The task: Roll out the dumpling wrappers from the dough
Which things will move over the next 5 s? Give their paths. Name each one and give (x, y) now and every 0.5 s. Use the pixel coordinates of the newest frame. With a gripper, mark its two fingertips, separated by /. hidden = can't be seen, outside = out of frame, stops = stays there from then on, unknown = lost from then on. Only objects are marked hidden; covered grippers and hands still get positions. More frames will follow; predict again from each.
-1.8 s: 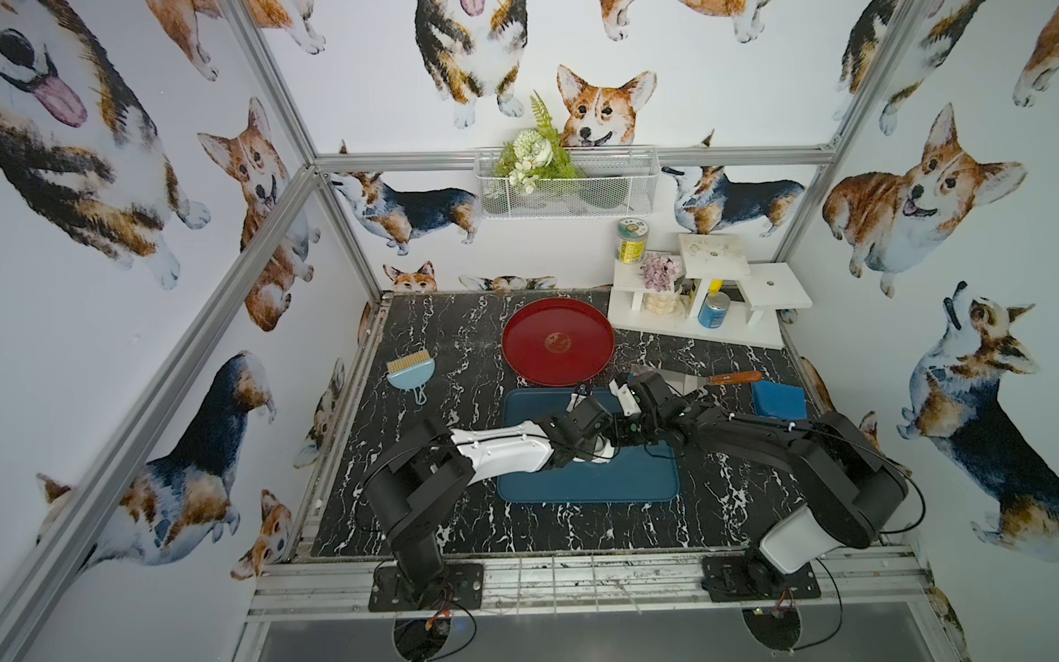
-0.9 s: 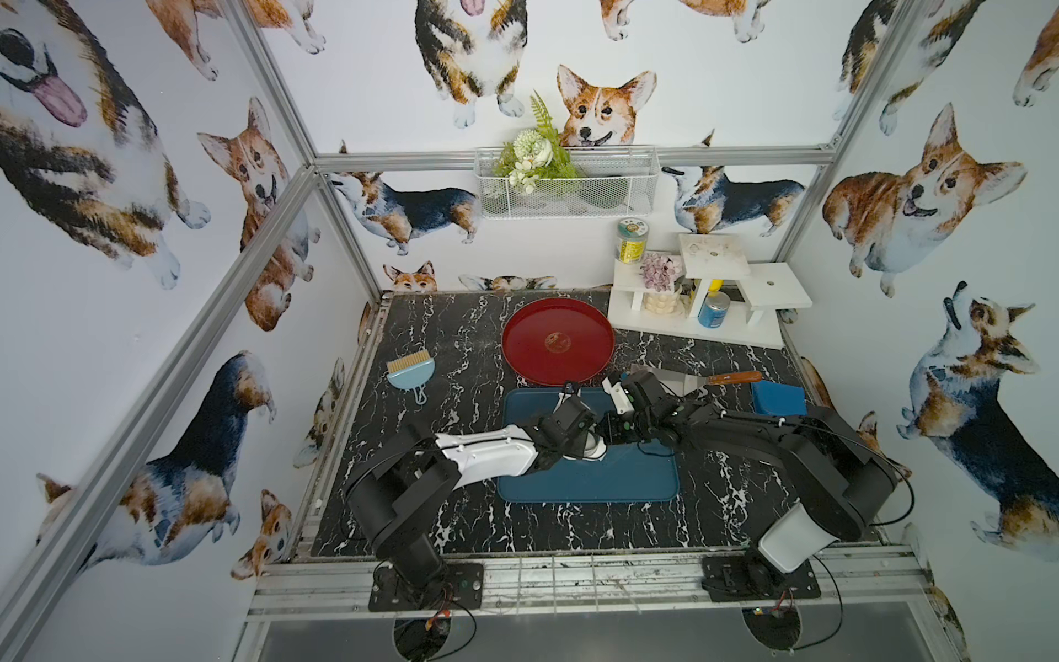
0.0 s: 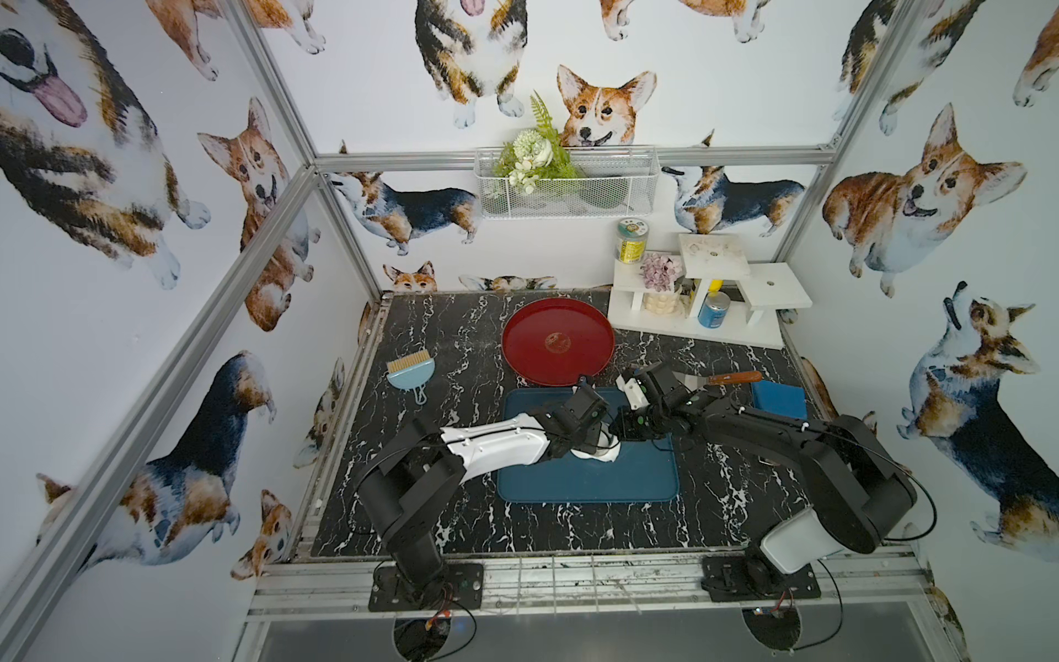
metal ring cutter: (597, 440) (596, 436) (594, 433) (579, 424) (555, 423) (536, 423) (527, 427) (522, 429) (526, 421) (533, 420) (537, 420)
white dough scrap: (596, 442) (595, 440) (594, 437) (580, 429) (557, 428) (539, 429) (529, 433) (525, 434) (530, 426) (537, 425) (542, 425)
left gripper: (589, 450)/(591, 440) (588, 447)/(589, 437) (586, 444)/(588, 434) (572, 438)/(573, 428) (547, 437)/(547, 427) (527, 437)/(527, 427) (517, 440)/(517, 430) (512, 442)/(511, 432) (514, 436)/(512, 426) (518, 434)/(516, 424) (522, 433)/(520, 423)
right gripper: (611, 435)/(611, 427) (610, 431)/(610, 422) (609, 426)/(609, 418) (595, 417)/(595, 409) (571, 414)/(570, 406) (551, 413)/(550, 405) (547, 406)/(545, 398) (555, 405)/(554, 396) stops

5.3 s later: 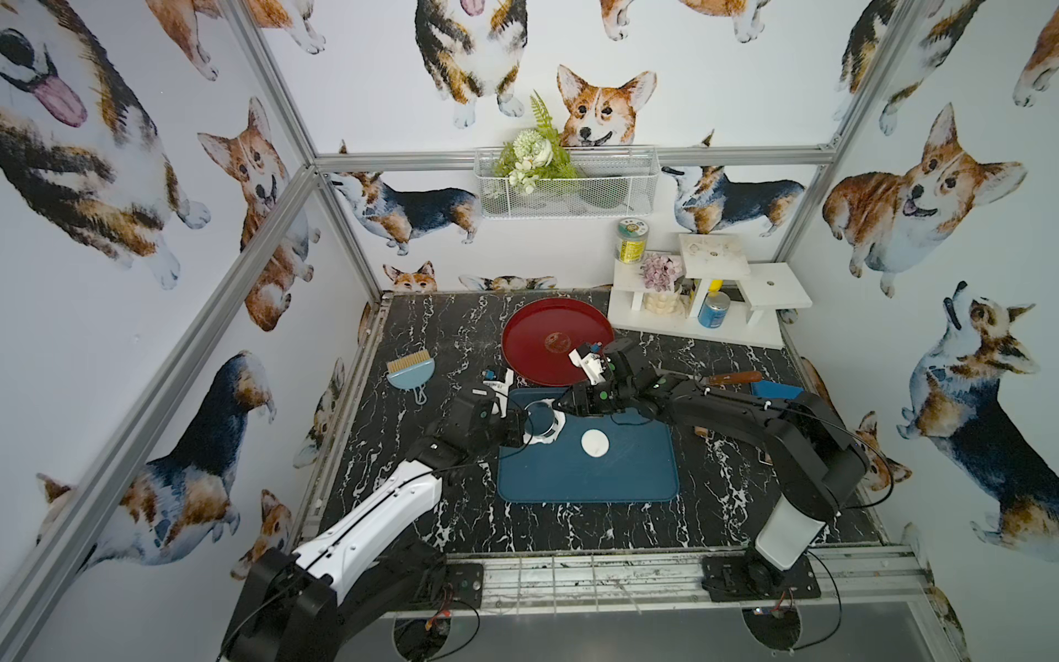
metal ring cutter: (539, 419) (539, 419) (538, 417) (535, 415) (532, 410) (528, 406) (519, 405) (506, 405) (494, 400) stops
left gripper: (525, 432)/(523, 422) (525, 432)/(523, 422) (524, 430)/(522, 420) (520, 427)/(519, 418) (517, 423)/(515, 415) (514, 420)/(511, 412) (506, 422)/(503, 413) (494, 425)/(489, 416) (482, 414)/(478, 407) (471, 401)/(468, 394) (479, 402)/(476, 395)

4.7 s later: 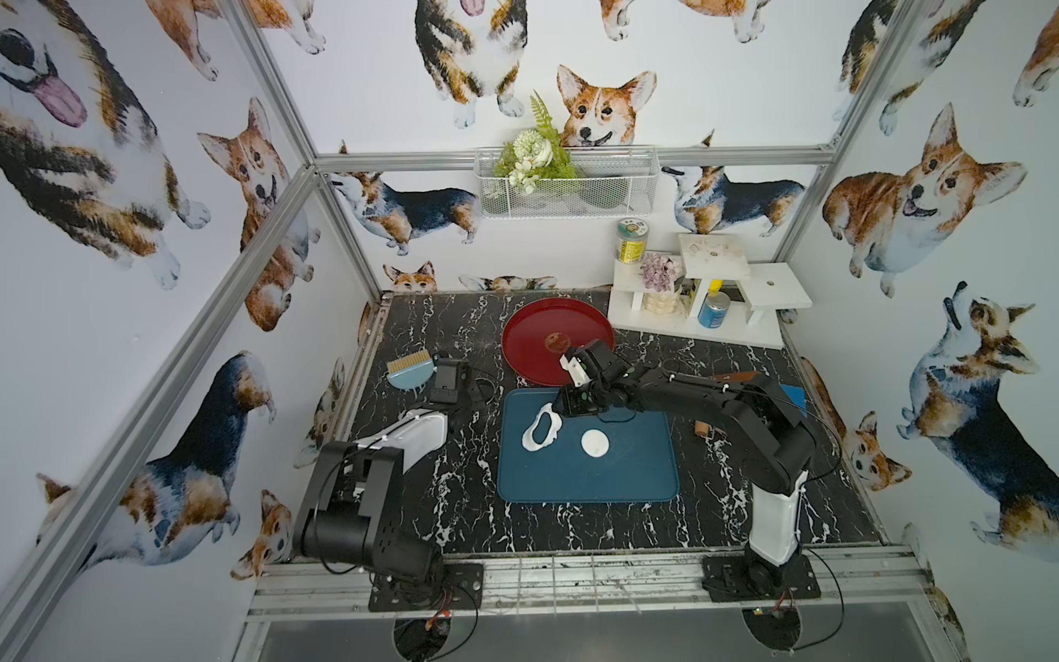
metal ring cutter: (478, 391) (495, 398) (513, 406) (526, 412) (527, 412) (531, 414) (531, 416) stops
left gripper: (467, 396)/(463, 389) (487, 406)/(484, 398) (508, 417)/(505, 408) (525, 426)/(522, 416) (528, 427)/(524, 417) (533, 429)/(530, 419) stops

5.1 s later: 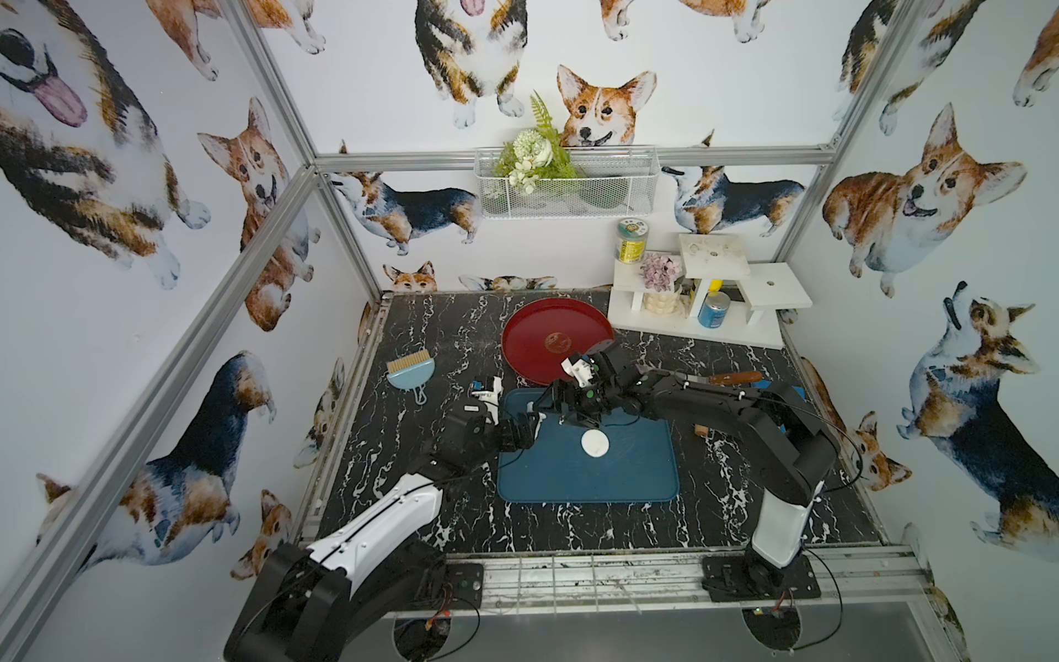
right gripper: (556, 422)/(534, 407) (558, 422)/(536, 407) (563, 422)/(541, 409) (563, 420)/(541, 407) (559, 415)/(539, 404) (559, 417)/(541, 407) (559, 417)/(541, 408) (560, 415)/(541, 407) (561, 411)/(541, 404) (562, 406)/(543, 399) (570, 403)/(553, 394)

